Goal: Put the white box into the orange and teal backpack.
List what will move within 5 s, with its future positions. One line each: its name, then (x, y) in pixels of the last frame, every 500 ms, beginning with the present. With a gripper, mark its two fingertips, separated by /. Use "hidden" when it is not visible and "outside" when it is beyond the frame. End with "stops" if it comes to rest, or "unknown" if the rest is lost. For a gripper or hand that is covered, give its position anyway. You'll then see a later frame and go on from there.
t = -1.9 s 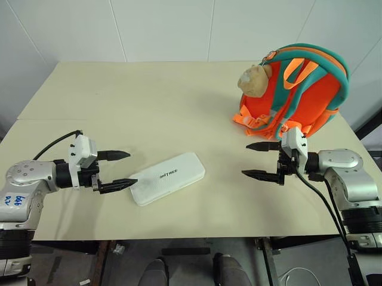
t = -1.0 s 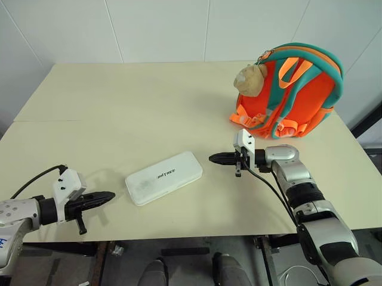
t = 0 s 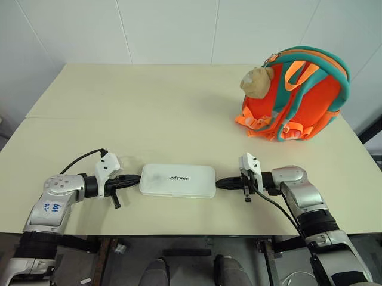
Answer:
white box: (178, 181) (195, 174) (195, 175) (196, 177) (198, 178) (195, 178) (191, 177) (192, 175) (180, 168) (174, 167) (155, 157)
orange and teal backpack: (294, 94) (294, 94) (294, 94) (294, 94) (294, 94) (294, 94) (294, 94) (294, 94) (294, 94) (294, 94) (283, 96)
tan plush zipper charm: (254, 82) (254, 82) (254, 82) (254, 82) (254, 82) (254, 82) (254, 82) (254, 82) (254, 82) (254, 82) (237, 88)
left gripper: (141, 178)/(141, 179) (158, 171)/(158, 173) (158, 173)/(160, 174) (159, 176)/(161, 175) (161, 178)/(167, 177) (167, 180)/(175, 173) (173, 180)/(182, 173) (176, 180)/(183, 177) (168, 177)/(173, 173) (164, 178)/(167, 174) (149, 169)/(152, 165)
right gripper: (215, 183)/(215, 185) (230, 176)/(230, 178) (237, 176)/(237, 186) (243, 175)/(243, 194) (239, 178)/(239, 200) (231, 177)/(230, 200) (226, 174)/(224, 198) (231, 173)/(228, 197) (287, 132)/(269, 149) (283, 105)/(263, 114) (256, 106)/(241, 111)

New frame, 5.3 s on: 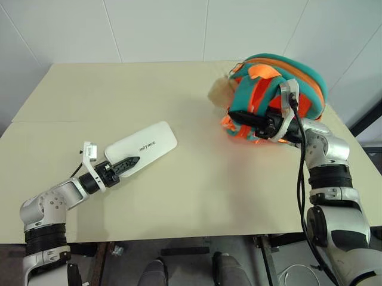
white box: (141, 149) (131, 141) (124, 134) (154, 110) (170, 109) (184, 110) hidden hidden hidden hidden hidden
orange and teal backpack: (275, 98) (259, 115) (248, 133) (248, 129) (247, 123) (244, 119) stops
tan plush zipper charm: (223, 93) (213, 118) (210, 146) (209, 143) (205, 134) (199, 127) stops
left gripper: (138, 162)/(140, 158) (129, 154)/(130, 152) (122, 145)/(124, 147) (144, 123)/(147, 130) (156, 116)/(158, 126) (176, 112)/(176, 124) (200, 112)/(197, 126) (204, 108)/(198, 126) (194, 109)/(193, 116) (204, 115)/(203, 119) (194, 105)/(195, 118)
right gripper: (239, 110)/(228, 113) (243, 130)/(235, 136) (252, 154)/(247, 163) (249, 148)/(244, 156) (246, 141)/(240, 148) (243, 137)/(236, 144) (239, 138)/(232, 145) (237, 139)/(230, 146) stops

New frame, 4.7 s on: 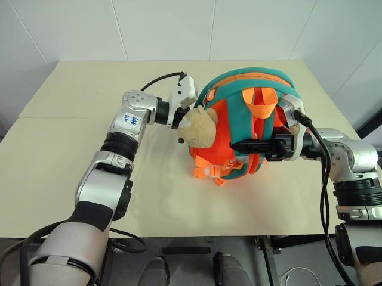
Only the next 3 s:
orange and teal backpack: (244, 122) (244, 122) (244, 122) (244, 123) (241, 123) (236, 123) (238, 130)
tan plush zipper charm: (198, 127) (198, 126) (199, 126) (208, 125) (186, 108) (169, 128) (178, 151)
left gripper: (212, 118)/(211, 122) (182, 96)/(184, 116) (186, 104)/(187, 136) (211, 112)/(211, 139) (181, 101)/(182, 115) (169, 123)/(170, 132) (175, 147)/(177, 155)
right gripper: (236, 139)/(229, 146) (236, 138)/(228, 145) (236, 138)/(229, 145) (236, 138)/(229, 145) (235, 139)/(228, 146) (235, 142)/(227, 150) (233, 153)/(226, 160)

